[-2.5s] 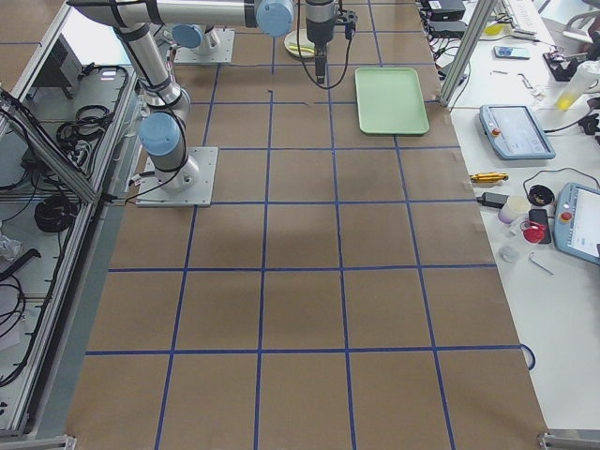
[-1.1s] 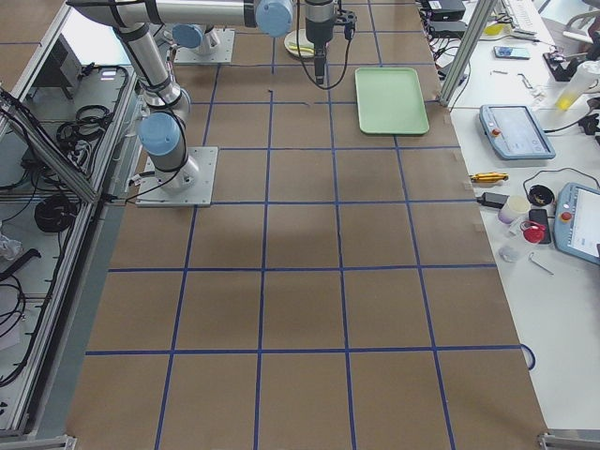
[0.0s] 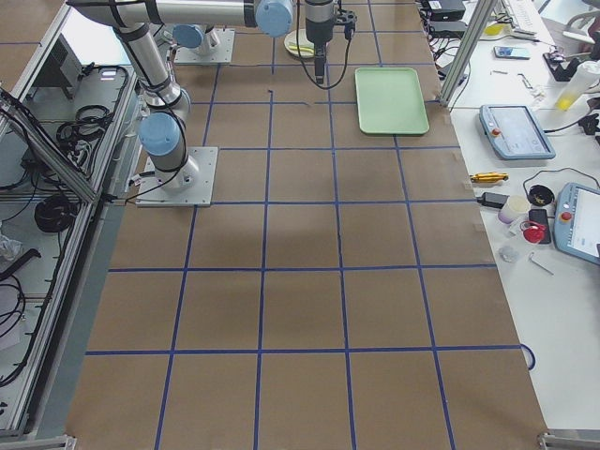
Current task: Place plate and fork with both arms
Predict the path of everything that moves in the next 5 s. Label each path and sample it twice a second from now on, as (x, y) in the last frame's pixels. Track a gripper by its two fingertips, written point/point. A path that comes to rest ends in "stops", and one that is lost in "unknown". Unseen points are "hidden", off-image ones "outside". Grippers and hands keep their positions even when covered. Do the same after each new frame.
cream round plate: (307, 43) (307, 43) (307, 43) (307, 43) (308, 43) (324, 47) (348, 53) (370, 64) (388, 83) (397, 94) (397, 96)
yellow plastic fork: (306, 50) (306, 50) (306, 50) (306, 50) (306, 50) (322, 54) (347, 60) (370, 72) (388, 91) (397, 102) (397, 103)
pale green spoon: (305, 45) (305, 45) (305, 45) (305, 45) (305, 45) (321, 49) (346, 55) (368, 66) (386, 85) (394, 96) (394, 98)
robot's left gripper: outside/(314, 2) outside/(310, 4) (304, 15)/(304, 24) (303, 26)/(303, 33) (305, 30)/(305, 31) (316, 32)/(316, 33) (336, 39)/(336, 39) (367, 52)/(368, 52) (387, 72)/(387, 72) (387, 82)/(387, 82) (381, 69)/(385, 73)

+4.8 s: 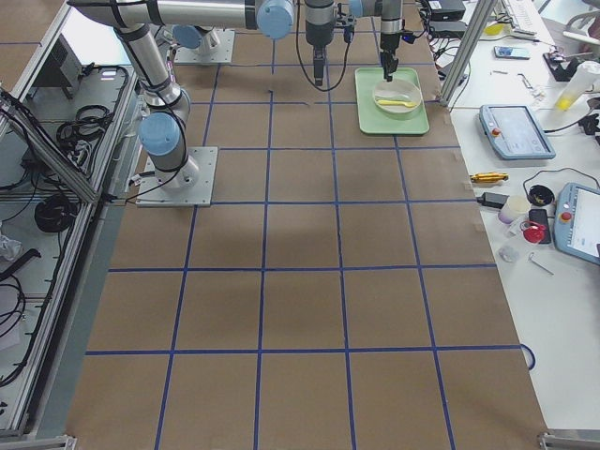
robot's left gripper: (385, 79)/(388, 81) (365, 44)/(370, 53) (335, 3)/(336, 15) outside outside stops
robot's right gripper: (320, 68)/(318, 87) (320, 68)/(319, 87) (320, 68)/(318, 87) (320, 69)/(318, 87) (326, 70)/(325, 88) (368, 74)/(371, 92) (393, 85)/(394, 101) (394, 95)/(394, 106) (393, 99)/(393, 107) stops

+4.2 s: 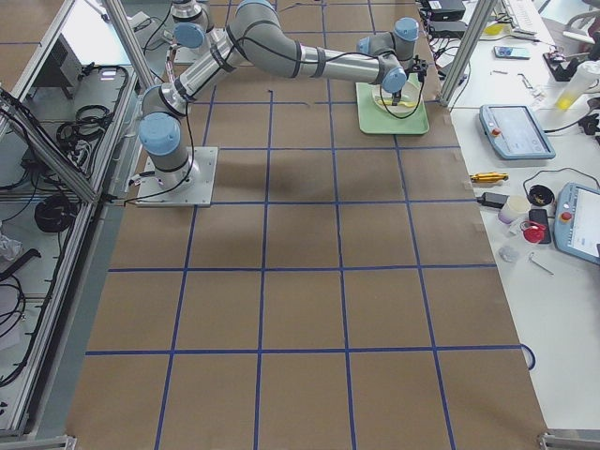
yellow plastic fork: (397, 103) (397, 103) (397, 103) (397, 100) (398, 97) (397, 103) (394, 114) (393, 117) (392, 120) stops
robot's right gripper: (393, 100)/(393, 107) (394, 101)/(393, 108) (393, 103)/(393, 109) (393, 104)/(393, 108) (394, 100)/(394, 103) (392, 104)/(392, 107) (388, 116)/(389, 120) (388, 120)/(389, 123) (386, 121)/(387, 127) (381, 104)/(386, 120) (340, 87)/(343, 104)

